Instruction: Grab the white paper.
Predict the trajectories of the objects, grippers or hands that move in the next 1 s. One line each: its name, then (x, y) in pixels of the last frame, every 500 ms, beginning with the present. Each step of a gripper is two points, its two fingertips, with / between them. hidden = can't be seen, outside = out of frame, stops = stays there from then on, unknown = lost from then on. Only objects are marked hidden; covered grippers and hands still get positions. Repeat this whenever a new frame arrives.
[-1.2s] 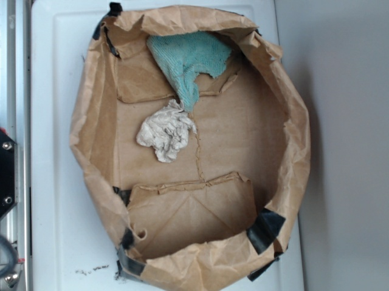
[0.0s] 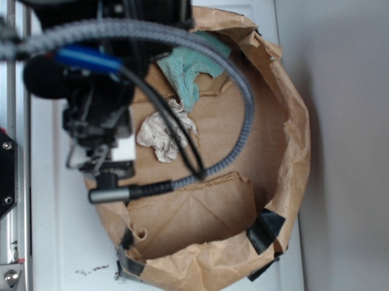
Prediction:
black robot gripper: (85, 112)/(135, 112) (138, 112)/(186, 111) (158, 127)/(201, 126)

